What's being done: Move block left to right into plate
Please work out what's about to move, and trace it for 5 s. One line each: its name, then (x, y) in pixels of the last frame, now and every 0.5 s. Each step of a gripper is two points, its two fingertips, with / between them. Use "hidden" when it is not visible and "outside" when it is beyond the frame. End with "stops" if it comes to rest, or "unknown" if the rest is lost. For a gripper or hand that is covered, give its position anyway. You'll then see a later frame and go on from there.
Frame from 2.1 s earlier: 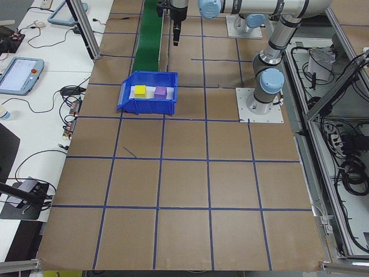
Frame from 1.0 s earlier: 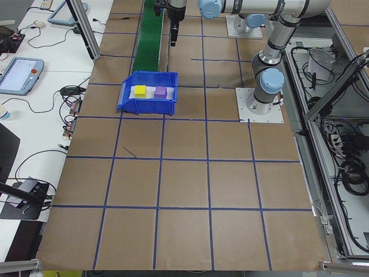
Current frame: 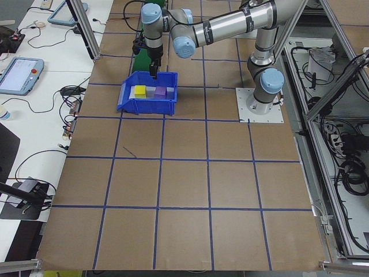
purple block: (161, 93) (161, 93) (161, 93) (159, 91) (156, 88) (152, 84) (149, 74) (146, 64) (142, 54) stops
robot's left gripper: (155, 78)/(159, 66) (153, 87)/(157, 75) (152, 93)/(156, 81) (157, 98)/(160, 86) (162, 97)/(163, 92) (153, 86)/(155, 81) (147, 58)/(149, 54) (147, 53)/(148, 49) (143, 58)/(146, 48) (144, 58)/(147, 47) (144, 61)/(146, 50)

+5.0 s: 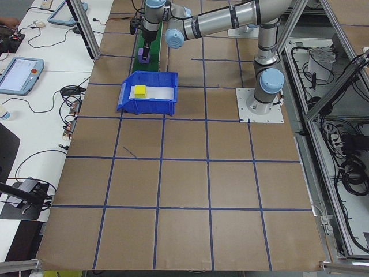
purple block: (144, 56) hidden hidden hidden hidden (146, 38) hidden hidden hidden hidden hidden
yellow block: (140, 92) (140, 92) (140, 92) (140, 92) (140, 92) (140, 92) (138, 77) (136, 57) (143, 49) (144, 54) (145, 56)
robot's left gripper: (144, 60)/(147, 49) (143, 80)/(145, 68) (141, 88)/(143, 76) (140, 93)/(141, 81) (139, 97)/(141, 86) (139, 97)/(140, 92) (135, 90)/(136, 86) (133, 62)/(134, 57) (142, 49)/(144, 45) (142, 59)/(144, 50) (141, 63)/(145, 51)
robot's right gripper: outside (179, 1)/outside (171, 3)/outside outside (155, 6)/(158, 3) (155, 8)/(158, 5) stops

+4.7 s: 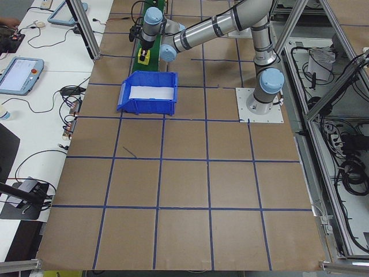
purple block: hidden hidden (149, 20) (150, 17) (150, 14) (151, 12) (151, 10) (151, 8) (152, 5) (152, 4) hidden
yellow block: (144, 57) (145, 56) (145, 55) (146, 52) (146, 48) (147, 45) (147, 42) (148, 39) (148, 36) (149, 33) (149, 30)
robot's left gripper: (142, 62)/(145, 51) (141, 60)/(144, 49) (157, 52)/(159, 41) (182, 49)/(181, 38) stops
robot's right gripper: (155, 8)/(157, 7) (153, 7)/(154, 6) (151, 7)/(153, 5) (152, 7)/(153, 5) (152, 7)/(153, 5) (152, 7)/(153, 6) (152, 7)/(153, 6) (152, 9)/(154, 7) (154, 10)/(155, 9) (156, 2)/(156, 1) outside

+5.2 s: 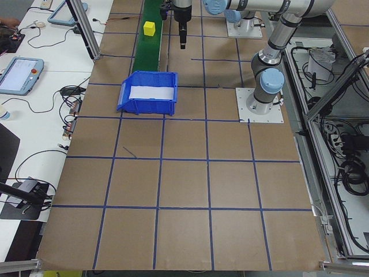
yellow block: (149, 29) (150, 26) (150, 23) (151, 20) (151, 17) (151, 15) (152, 12) (152, 10) stops
robot's right gripper: outside outside outside outside outside outside (153, 0)/(157, 0) (151, 2)/(155, 3) (151, 5)/(155, 5) (150, 8)/(153, 8) (152, 9)/(154, 8)

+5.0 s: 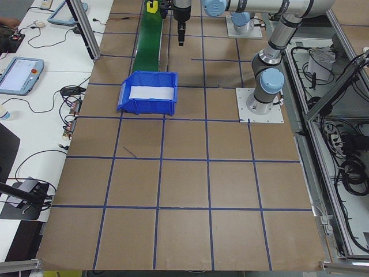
robot's right gripper: (152, 9)/(154, 9) outside outside outside outside outside outside outside outside outside outside

